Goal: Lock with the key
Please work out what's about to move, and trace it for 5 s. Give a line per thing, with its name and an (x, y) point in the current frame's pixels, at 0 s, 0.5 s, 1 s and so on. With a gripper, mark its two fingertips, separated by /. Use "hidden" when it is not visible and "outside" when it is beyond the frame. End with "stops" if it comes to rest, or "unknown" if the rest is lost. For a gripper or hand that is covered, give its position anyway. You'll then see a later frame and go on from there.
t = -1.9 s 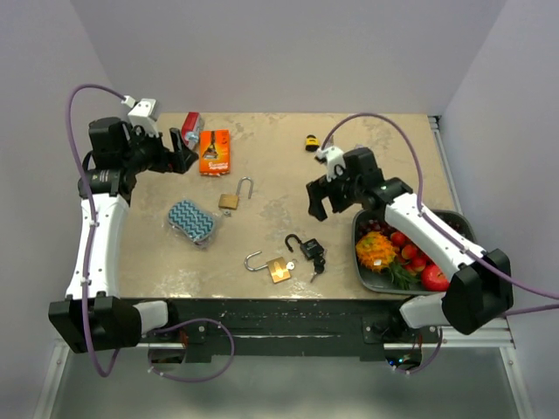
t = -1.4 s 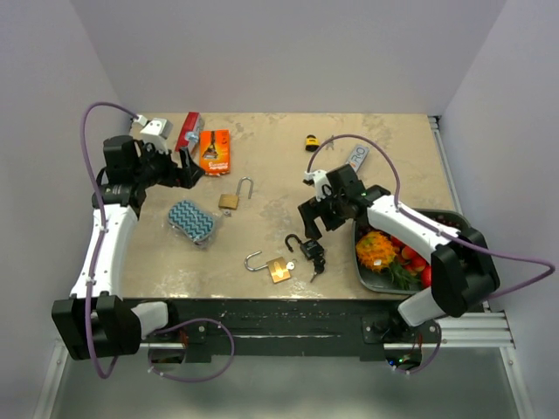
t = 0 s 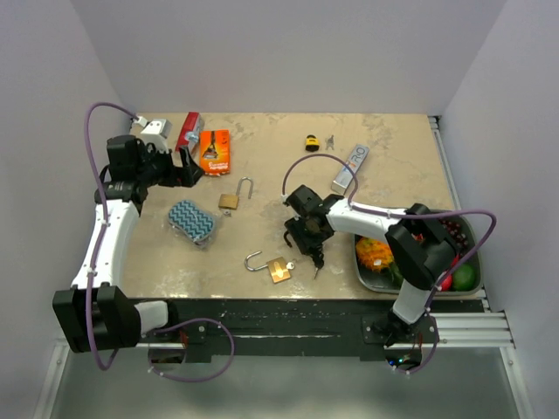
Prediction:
black padlock: (305, 244) (286, 222) (282, 227) (284, 230) (286, 228) (285, 218) (283, 209) (286, 201) (287, 198) (287, 195) (286, 189)
black-headed keys: (318, 264) (317, 228) (314, 230) (316, 232) (316, 232) (312, 223) (309, 214) (310, 207) hidden hidden (313, 204)
robot's left gripper: (177, 168)/(203, 171) (206, 182)/(221, 197) (252, 206)/(251, 231) (272, 223)/(270, 241) (274, 229)/(273, 231) (265, 221)/(265, 223) (271, 207)/(271, 209) (273, 197)/(273, 199) (274, 195)/(274, 197) (275, 192)/(274, 194) (274, 187)/(273, 189)
robot's right gripper: (304, 250)/(319, 241) (292, 232)/(301, 216) (290, 239)/(291, 220) (291, 237)/(293, 219) (289, 237)/(291, 218) (296, 226)/(301, 197) (295, 229)/(297, 196) (292, 223)/(294, 192) (288, 212)/(289, 196) (286, 212)/(287, 194) (283, 204)/(284, 190)

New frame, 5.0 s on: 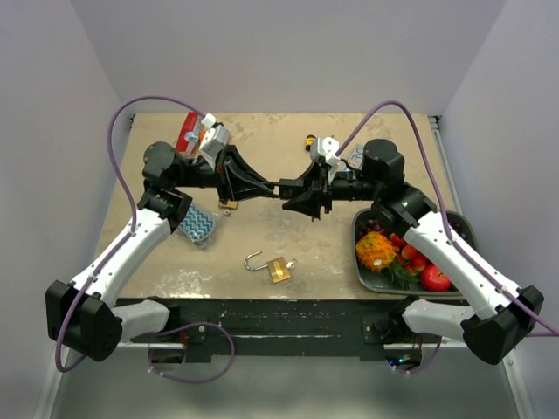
robot's left gripper: (274, 187)/(273, 189) (274, 188)/(273, 190) (274, 185)/(274, 187) (273, 183)/(272, 191) (258, 185)/(258, 202) (269, 193)/(269, 200) (272, 196)/(272, 198) (272, 199)/(271, 207) (271, 203)/(271, 205) (278, 202)/(278, 204) (286, 202)/(286, 203)

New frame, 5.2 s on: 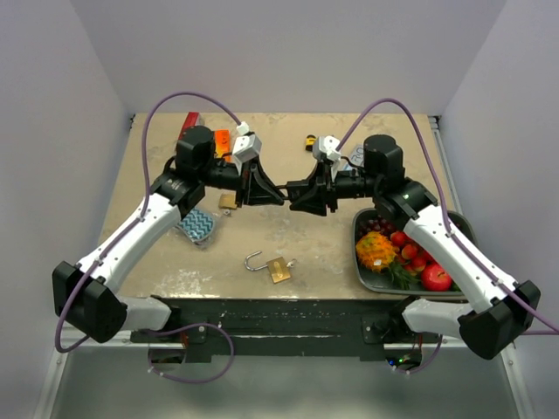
black padlock: (291, 191) (290, 189) (290, 196) (284, 201) (282, 202) (276, 203) (263, 205) (246, 186) (236, 179) (234, 182) (236, 184)
black-headed keys: hidden (315, 199) hidden (307, 206) (307, 206) (312, 208) (331, 194) (309, 165) (291, 156) (288, 152) (290, 152)
robot's left gripper: (288, 200)/(288, 201) (286, 197)/(286, 199) (282, 202)/(282, 203) (273, 207)/(273, 208) (272, 208)/(272, 209) (271, 209)/(271, 210) (253, 211)/(253, 212) (236, 193)/(237, 194) (225, 188)/(226, 189) (224, 191)/(225, 193) (226, 194)/(227, 195)
robot's right gripper: (285, 209)/(285, 199) (286, 205)/(287, 195) (291, 214)/(291, 194) (303, 210)/(304, 189) (306, 209)/(307, 195) (306, 202)/(306, 202) (332, 187)/(332, 186) (313, 159)/(313, 158) (291, 149)/(292, 149) (293, 141)/(293, 141) (283, 144)/(297, 140)

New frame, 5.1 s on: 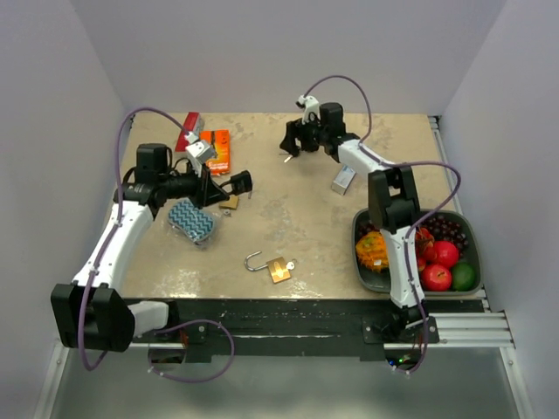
black padlock: (237, 184) (244, 182) (252, 192) (254, 194) (254, 195) (251, 193) hidden hidden hidden (268, 151) (268, 151)
robot's left gripper: (228, 194)/(229, 195) (235, 192)/(236, 193) (245, 202)/(245, 203) (246, 205)/(247, 205) (246, 206)/(246, 206) (229, 188)/(239, 197) (170, 161)/(190, 163) (170, 171)/(191, 171) (170, 177)/(190, 178) (171, 183)/(192, 184) (167, 177)/(189, 179)
robot's right gripper: (280, 146)/(296, 138) (284, 172)/(289, 137) (265, 213)/(259, 180) (259, 209)/(255, 184) (254, 207)/(251, 187) (252, 202)/(252, 183) (259, 151)/(274, 144) (264, 156)/(279, 154) (262, 152)/(277, 152) (261, 148)/(276, 149) (249, 139)/(273, 138)

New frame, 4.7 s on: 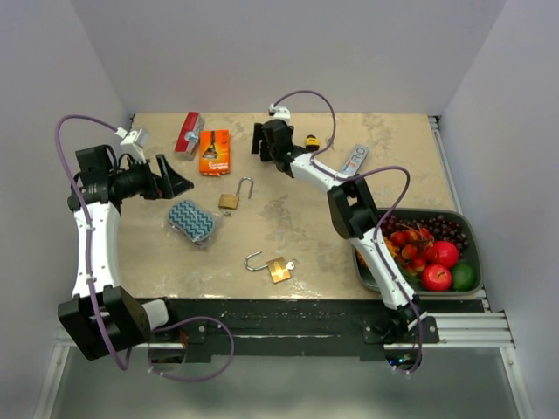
robot's left gripper: (172, 183)/(192, 184) (157, 156)/(182, 163) (190, 151)/(212, 165) (255, 233)/(267, 257) (274, 254)/(280, 282) (275, 256)/(281, 281) (279, 255)/(282, 275) (285, 247)/(285, 247) (285, 242)/(287, 268) (270, 247)/(277, 274) (273, 249)/(279, 275)
robot's right gripper: (256, 144)/(277, 145) (246, 132)/(272, 127) (274, 108)/(303, 86) (331, 181)/(358, 166) (334, 200)/(360, 189) (332, 204)/(357, 195) (328, 208)/(351, 201) (314, 220)/(333, 220) (311, 225)/(328, 228) stops

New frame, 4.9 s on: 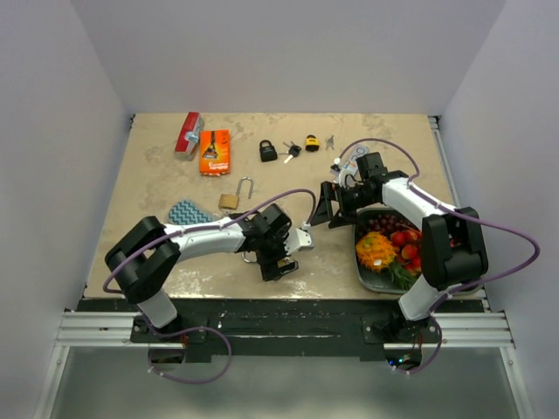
large brass padlock with key: (269, 260) (269, 258) (269, 257) (273, 249) hidden (307, 233) (307, 231) (305, 229) (296, 215) (288, 209) (285, 209)
robot's left gripper: (272, 251)/(278, 278) (272, 248)/(279, 272) (270, 251)/(275, 270) (271, 242)/(277, 263) (292, 225)/(296, 247) (295, 223)/(300, 246) (295, 223)/(300, 246) (289, 213)/(297, 244) (260, 191)/(267, 224) (265, 193)/(268, 229) (273, 215)/(271, 241)
robot's right gripper: (311, 224)/(328, 226) (311, 223)/(328, 226) (310, 223)/(328, 226) (307, 231)/(322, 237) (296, 241)/(307, 246) (293, 239)/(297, 243) (291, 240)/(292, 242) (293, 239)/(294, 240) (299, 223)/(299, 223) (291, 228)/(291, 226) (287, 218)/(287, 216)

